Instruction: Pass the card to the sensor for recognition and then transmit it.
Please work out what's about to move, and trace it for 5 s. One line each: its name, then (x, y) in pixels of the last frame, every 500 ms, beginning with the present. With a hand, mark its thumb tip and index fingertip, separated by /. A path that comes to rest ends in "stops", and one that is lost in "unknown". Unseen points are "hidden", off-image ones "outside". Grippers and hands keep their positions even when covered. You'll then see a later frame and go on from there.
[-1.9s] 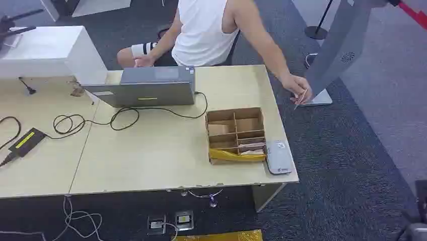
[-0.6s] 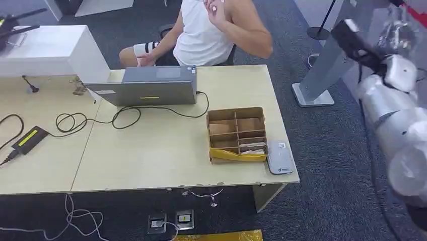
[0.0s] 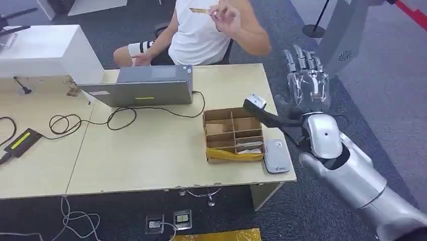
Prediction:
yellow printed card: (199, 11) (256, 90) (254, 106) (256, 114) (263, 111) (264, 110) (299, 120) (318, 128) (310, 135) (280, 143) (279, 144)
robot hand: (278, 97)/(287, 51) (255, 115)/(257, 70) (256, 120)/(258, 73) (258, 117)/(261, 78) (263, 104)/(269, 88) (264, 103)/(270, 93) (297, 116)/(307, 108) (316, 125)/(326, 118) (309, 133)/(316, 125) (282, 139)/(289, 133) (280, 140)/(287, 134)
human hand on the left: (131, 57)/(133, 67) (131, 59)/(133, 68) (130, 59)/(133, 68) (129, 59)/(133, 68) (128, 59)/(133, 68) (135, 58)/(138, 67) (141, 60)/(142, 68) (141, 59)/(139, 67) stops
human hand on the right: (211, 14)/(209, 9) (257, 81)/(250, 81) (254, 97)/(246, 99) (242, 97)/(236, 99) (219, 72)/(214, 70) (194, 62)/(189, 62) (190, 62)/(186, 62) stops

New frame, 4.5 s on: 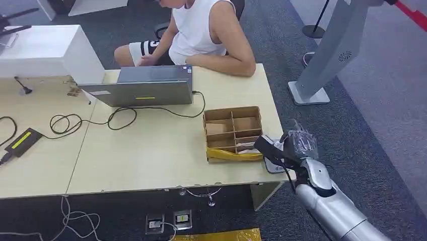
yellow printed card: (280, 143) (279, 144) (278, 144) (278, 144) (279, 144) (289, 106) (281, 74) (273, 69) (276, 71) (276, 73) (261, 75)
robot hand: (282, 139)/(289, 133) (280, 140)/(287, 134) (279, 141)/(286, 135) (278, 142)/(285, 136) (279, 142)/(286, 136) (290, 101)/(296, 91) (283, 68)/(288, 54) (273, 64)/(278, 50) (276, 68)/(280, 55) (278, 73)/(282, 57) (276, 85)/(283, 55)
human hand on the left: (141, 57)/(137, 67) (141, 59)/(138, 67) (141, 61)/(139, 67) (142, 60)/(140, 67) (147, 61)/(141, 66) (148, 63)/(140, 66) (147, 63)/(139, 66) (147, 63)/(139, 65) (147, 63)/(139, 66) (145, 61)/(139, 65) (141, 54)/(144, 64)
human hand on the right: (190, 63)/(185, 63) (190, 63)/(185, 63) (189, 63)/(184, 63) (198, 56)/(197, 60) (217, 52)/(217, 59) (223, 56)/(221, 63) (223, 59)/(222, 66) (236, 56)/(250, 71) (266, 67)/(272, 76) (274, 69)/(276, 77) (264, 73)/(269, 79)

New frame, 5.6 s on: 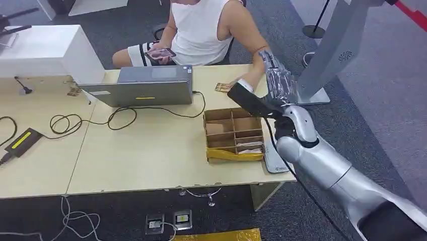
robot hand: (260, 97)/(261, 53) (250, 136)/(240, 92) (252, 154)/(245, 106) (251, 158)/(255, 113) (257, 156)/(263, 117) (249, 157)/(254, 119) (242, 158)/(245, 121) (239, 158)/(241, 125) (239, 158)/(242, 125) (242, 158)/(246, 127) (244, 157)/(249, 126)
human hand on the left: (149, 49)/(153, 60) (143, 32)/(149, 46) stops
human hand on the right: (230, 85)/(234, 92) (229, 91)/(230, 98) (231, 93)/(230, 101) stops

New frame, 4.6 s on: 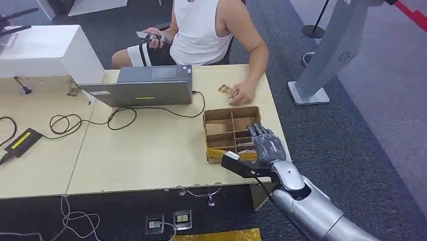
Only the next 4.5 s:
pale card: (249, 144) (249, 144) (249, 144) (249, 145) (248, 148) (248, 148) (250, 132) (256, 73) (259, 76) (260, 78)
robot hand: (243, 158)/(248, 127) (244, 157)/(249, 126) (245, 155)/(250, 125) (245, 150)/(251, 128) (244, 142)/(250, 133) (243, 142)/(250, 133) (248, 129)/(252, 118) (256, 67)/(261, 56) (258, 72)/(263, 59) (260, 75)/(264, 61)
human hand on the left: (143, 31)/(150, 45) (144, 31)/(150, 46) (144, 31)/(150, 46) (144, 32)/(150, 46) (145, 32)/(150, 47) (151, 28)/(151, 46) (147, 29)/(153, 46) (147, 29)/(153, 47) (148, 25)/(151, 40) (149, 22)/(150, 35)
human hand on the right: (231, 93)/(230, 102) (231, 93)/(230, 102) (231, 93)/(230, 102) (231, 93)/(230, 102) (231, 93)/(230, 102) (231, 93)/(229, 102) (231, 93)/(230, 102) (232, 90)/(234, 99) (246, 84)/(250, 90) (254, 81)/(260, 85)

